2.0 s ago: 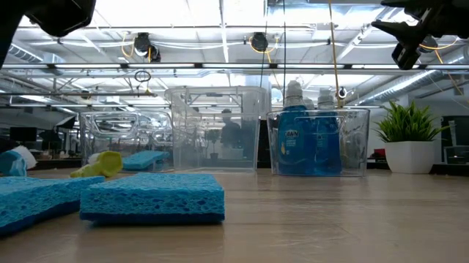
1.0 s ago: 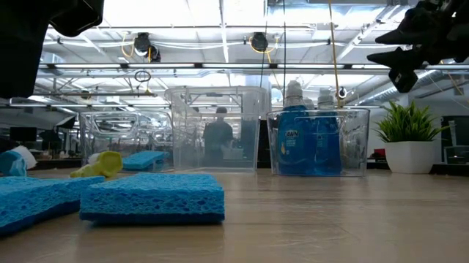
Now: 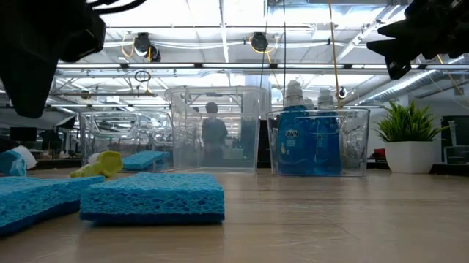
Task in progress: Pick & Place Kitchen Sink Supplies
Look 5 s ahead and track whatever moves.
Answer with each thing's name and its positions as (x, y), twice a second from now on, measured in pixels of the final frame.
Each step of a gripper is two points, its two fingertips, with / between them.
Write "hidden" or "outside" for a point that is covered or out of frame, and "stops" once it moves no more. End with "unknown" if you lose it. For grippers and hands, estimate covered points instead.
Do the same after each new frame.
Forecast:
blue sponge: (33, 201) (33, 201) (36, 207) (42, 201) (51, 191) (51, 175) (56, 84) (94, 30) (118, 48) (132, 83) (137, 105)
blue sponge: (154, 199) (154, 199) (154, 199) (171, 198) (199, 198) stops
robot's left gripper: outside/(45, 111) outside/(18, 136) outside/(36, 184) (13, 209)/(20, 206) (22, 205)/(23, 204) (25, 189)/(25, 189) (74, 104)/(74, 104) (103, 55)/(103, 55) (116, 56)/(116, 56) (127, 79)/(127, 79) (140, 104)/(140, 104)
robot's right gripper: (369, 45)/(361, 56) (369, 45)/(361, 56) (369, 43)/(361, 54) (370, 42)/(361, 54) (370, 42)/(361, 53) (370, 42)/(361, 53) (370, 41)/(361, 53) (370, 41)/(361, 53) (369, 42)/(361, 53) (364, 30)/(357, 40) (362, 32)/(356, 42)

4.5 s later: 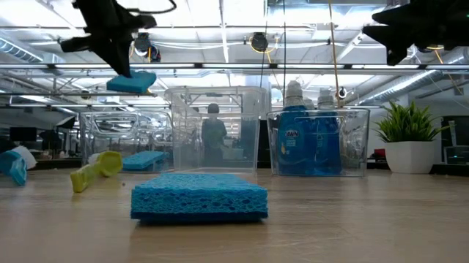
blue sponge: (132, 83) (137, 105) (143, 128) (143, 144) (141, 152) stops
robot's left gripper: (127, 79)/(127, 79) (140, 104)/(140, 104) (145, 131)/(145, 131) (140, 133)/(143, 132) (137, 123)/(149, 120) (141, 81)/(155, 71) (144, 51)/(159, 28) (158, 34)/outside (150, 82)/(181, 48) (124, 124)/(170, 87) (138, 146)/(185, 115)

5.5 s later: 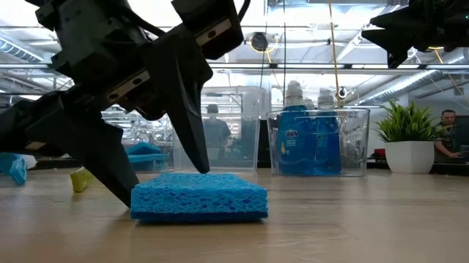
blue sponge: (199, 198) (205, 198) (210, 197) (210, 197) (210, 197) (209, 197) (213, 198) (212, 194) (188, 180) (152, 161) (156, 84)
robot's left gripper: (134, 207)/(191, 177) (155, 205)/(207, 174) (109, 219)/(164, 199) (111, 221)/(164, 204) (120, 219)/(172, 202) (166, 162)/(214, 136) (160, 210)/(212, 189) (158, 220)/(167, 217) (162, 205)/(163, 205) (149, 155)/(149, 155) (153, 88)/(153, 88)

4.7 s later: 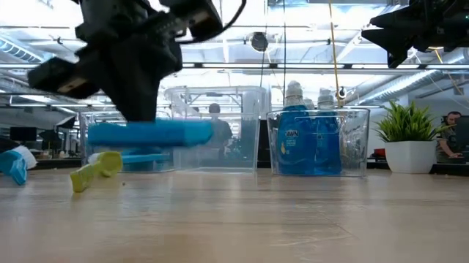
blue sponge: (150, 134) (159, 50) hidden hidden (150, 32) (135, 67) (140, 93) (140, 110) (139, 128) (141, 137) (143, 141)
robot's left gripper: (150, 133)/(150, 133) (159, 54)/(159, 54) outside (194, 18)/(194, 18) (146, 29)/(146, 29) (122, 65)/(122, 65) (143, 94)/(143, 94) (142, 116)/(142, 116) (139, 127)/(139, 127) (138, 134)/(138, 134) (136, 135)/(140, 134)

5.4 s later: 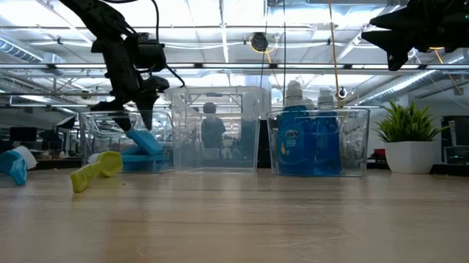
robot's left gripper: (132, 136)/(148, 129) (137, 106)/(157, 94) (101, 78)/(122, 67) (43, 72)/(73, 66) (10, 61)/(48, 55) outside outside outside outside outside outside

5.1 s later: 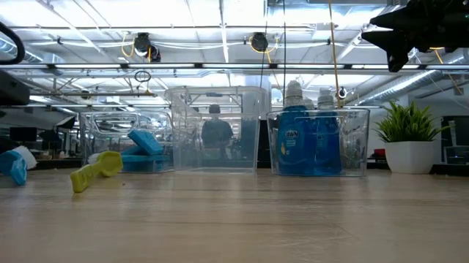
red dish brush: hidden hidden hidden (1, 162) (1, 162) (4, 129) hidden hidden hidden hidden hidden
robot's left gripper: outside outside outside outside outside outside outside (107, 1)/outside outside outside outside

